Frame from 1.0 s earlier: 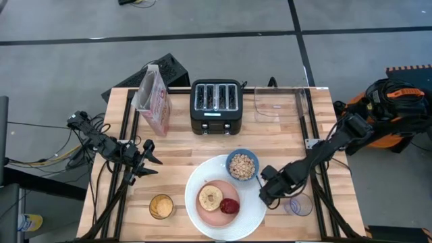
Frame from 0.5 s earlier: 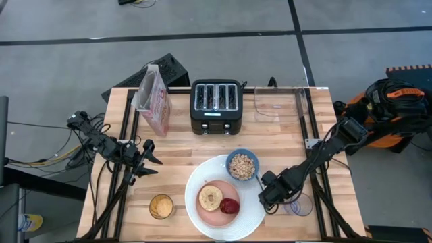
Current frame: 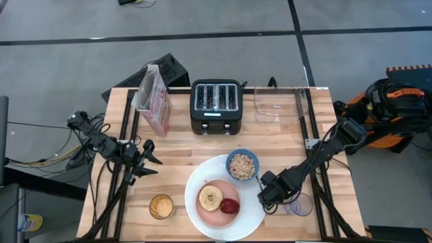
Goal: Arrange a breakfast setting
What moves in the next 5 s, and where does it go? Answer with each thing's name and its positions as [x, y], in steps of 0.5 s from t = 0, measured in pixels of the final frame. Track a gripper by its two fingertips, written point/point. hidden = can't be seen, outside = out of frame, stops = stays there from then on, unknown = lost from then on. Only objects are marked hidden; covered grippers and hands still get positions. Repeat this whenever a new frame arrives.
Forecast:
black spoon: [263, 192] [261, 193] [258, 194] [255, 194] stops
robot's right gripper: [273, 198]/[278, 194] [267, 203]/[271, 199] [268, 202]/[273, 198] [266, 204]/[271, 200] [259, 204]/[264, 200] [258, 198]/[261, 193] [262, 177]/[260, 171] [278, 180]/[274, 174] [283, 181]/[278, 175] [277, 178]/[274, 173] [277, 180]/[274, 174]

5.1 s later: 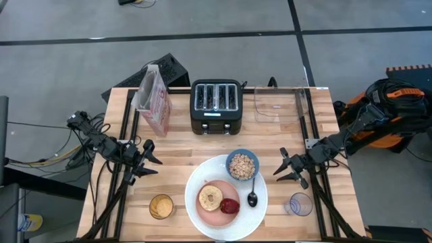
robot's left gripper: [162, 165]/[158, 172] [162, 165]/[158, 173] [167, 158]/[164, 166] [167, 150]/[166, 157] stops
robot's right gripper: [277, 180]/[274, 174] [277, 176]/[273, 170] [269, 157]/[268, 151] [270, 141]/[270, 136] stops

